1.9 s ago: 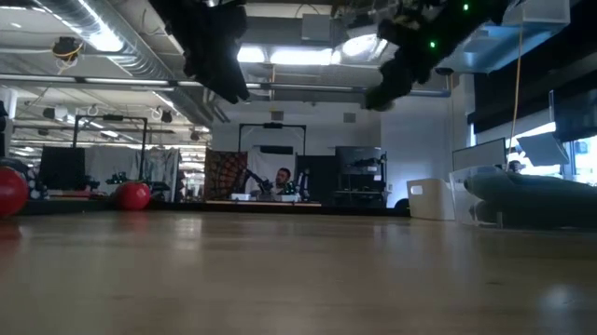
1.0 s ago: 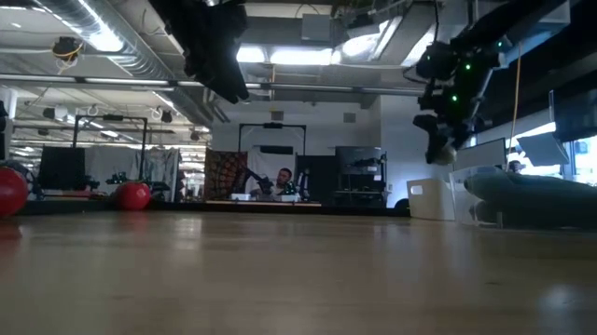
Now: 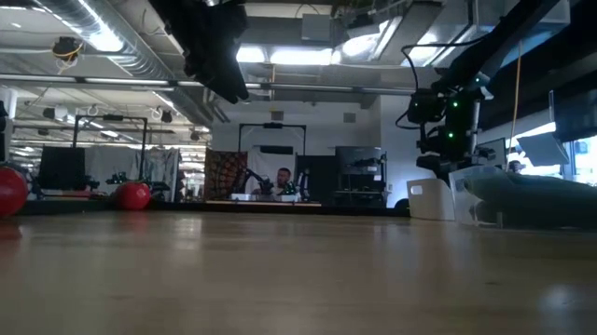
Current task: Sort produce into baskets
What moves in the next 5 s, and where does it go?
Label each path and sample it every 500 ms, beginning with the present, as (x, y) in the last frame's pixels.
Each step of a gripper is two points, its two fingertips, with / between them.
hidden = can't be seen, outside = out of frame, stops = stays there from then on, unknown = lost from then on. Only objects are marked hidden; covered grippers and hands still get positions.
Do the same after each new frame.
robot's left gripper: (236, 102)/(246, 98) (236, 102)/(246, 98) (234, 101)/(242, 99) (206, 110)/(218, 115) (190, 117)/(203, 125) (186, 130)/(196, 134) (197, 124)/(209, 128) (179, 131)/(199, 140) (163, 143)/(187, 153) (142, 166)/(164, 181) (140, 175)/(158, 196)
robot's right gripper: (447, 200)/(458, 197) (444, 196)/(462, 191) (424, 139)/(441, 140) (399, 92)/(410, 103) (401, 71)/(408, 84) (401, 71)/(408, 83) (401, 73)/(408, 85) (403, 80)/(411, 90) stops

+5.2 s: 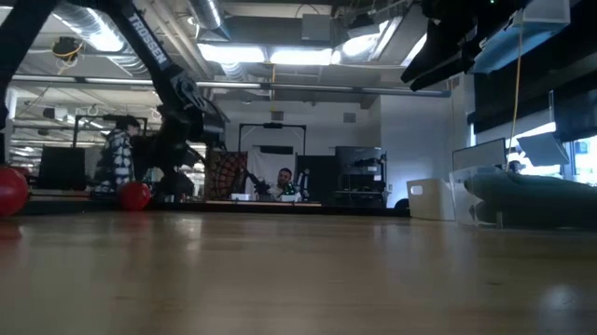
red tomato: (132, 195) (125, 195) (124, 195) (142, 195) (176, 195) (188, 196) (192, 197) (189, 197) (198, 190) (225, 148) (262, 103)
robot's left gripper: (140, 181)/(156, 203) (136, 189)/(151, 211) (127, 173)/(139, 194) (124, 185)/(132, 208) (130, 184)/(139, 206) (161, 185)/(176, 198) (185, 188)/(205, 198) (183, 197)/(202, 207) (189, 199)/(203, 207) (219, 155)/(234, 158) (268, 116)/(276, 106)
robot's right gripper: (403, 80)/(411, 91) (403, 80)/(411, 91) (402, 80)/(410, 90) (401, 88)/(408, 97) (401, 88)/(408, 97) (401, 88)/(408, 97) (401, 87)/(408, 97) (401, 87)/(408, 96) (401, 87)/(408, 97) (399, 84)/(407, 96) (373, 73)/(380, 90)

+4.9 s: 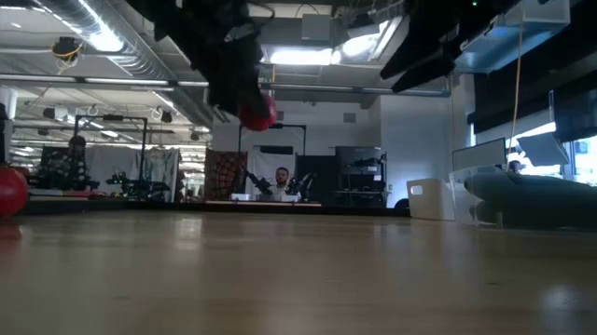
red tomato: (257, 112) (285, 70) (301, 30) (304, 16) (304, 19) (304, 21) (306, 4) (334, 0) hidden hidden hidden
robot's left gripper: (257, 123)/(268, 116) (292, 88)/(295, 64) (311, 49)/(314, 9) (316, 34)/outside (315, 41)/outside (314, 43)/outside (292, 23)/outside (259, 25)/outside (257, 20)/outside (253, 6)/outside outside
robot's right gripper: (382, 76)/(391, 92) (341, 50)/(343, 57) (321, 34)/(324, 22) (302, 10)/outside (305, 8)/(308, 1) (305, 10)/(309, 1) outside outside outside outside outside

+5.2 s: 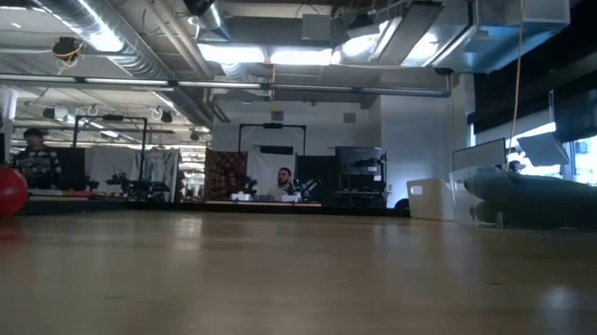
robot's left gripper: outside outside outside outside outside (125, 70)/(120, 43) (80, 95)/(75, 93) (47, 122)/(31, 128) (17, 149)/outside (16, 157)/outside (5, 164)/outside

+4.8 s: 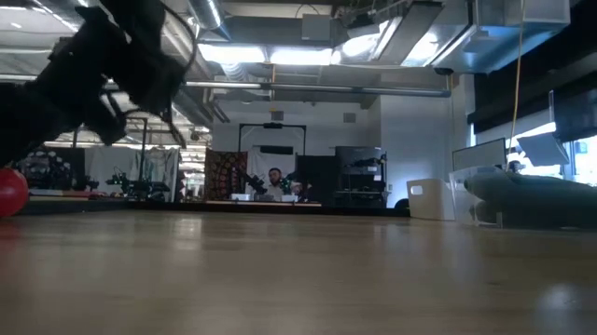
red tomato: (6, 192) (6, 192) (6, 192) (27, 188) (116, 151) (207, 101) (275, 53) (313, 21) hidden hidden hidden
robot's left gripper: (9, 159)/outside (2, 174)/outside (3, 181)/outside (34, 175)/(5, 182) (116, 147)/(107, 144) (204, 113)/(200, 98) (276, 45)/(274, 12) outside outside outside outside
robot's right gripper: outside outside outside outside outside (417, 1)/(425, 17) outside outside outside outside outside

